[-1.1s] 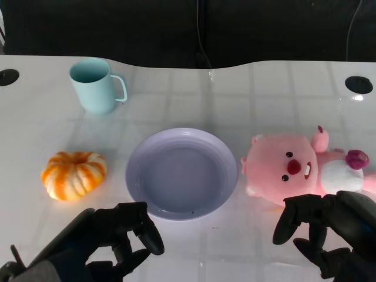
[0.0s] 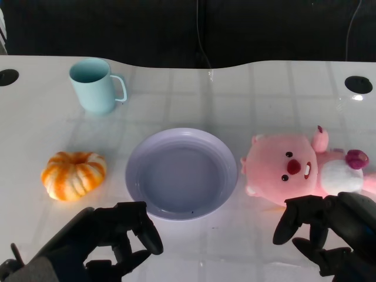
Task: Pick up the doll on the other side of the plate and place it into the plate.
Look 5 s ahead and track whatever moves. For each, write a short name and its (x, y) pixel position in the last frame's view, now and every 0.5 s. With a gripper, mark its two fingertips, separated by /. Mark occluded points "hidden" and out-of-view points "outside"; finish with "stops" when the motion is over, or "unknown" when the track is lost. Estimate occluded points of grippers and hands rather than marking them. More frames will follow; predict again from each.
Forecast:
pink plush doll: (310, 173) (310, 173) (310, 173) (311, 171) (312, 168) (312, 166) (309, 162) (300, 154) (269, 144) (223, 147) (184, 149)
left gripper: (149, 252)/(159, 253) (148, 255)/(159, 258) (149, 256)/(161, 260) (152, 258)/(164, 261) (156, 260)/(167, 262) (158, 261)/(169, 263) (152, 261)/(163, 263) (149, 262)/(160, 264) (152, 264)/(164, 266) (159, 267)/(170, 269) (166, 269)/(177, 271)
right gripper: (293, 240)/(277, 243) (304, 224)/(288, 183) (320, 208)/(310, 144) (325, 200)/(319, 139) (325, 195)/(322, 141) (326, 189)/(325, 141) (324, 179)/(324, 137) (317, 167)/(317, 127) (288, 156)/(286, 115) (243, 156)/(238, 115) (205, 158)/(196, 119)

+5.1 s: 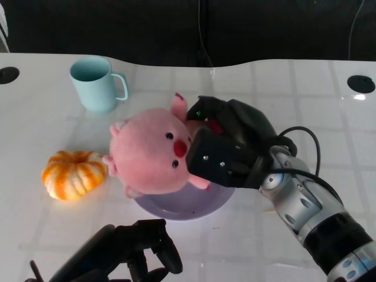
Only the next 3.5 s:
pink plush doll: (176, 149) (155, 144) (147, 146) stops
left gripper: (167, 270)/(178, 271) (169, 269)/(179, 271) (168, 267)/(179, 269) (169, 266)/(180, 269) (168, 263)/(178, 265) (161, 257)/(171, 258) (151, 257)/(162, 259) (152, 259)/(162, 260)
right gripper: (197, 159)/(188, 119) (195, 163)/(183, 113) (204, 166)/(190, 113) (227, 171)/(210, 130) (271, 196)/(251, 186) (302, 231)/(283, 243) (298, 245)/(284, 256) (297, 248)/(284, 258)

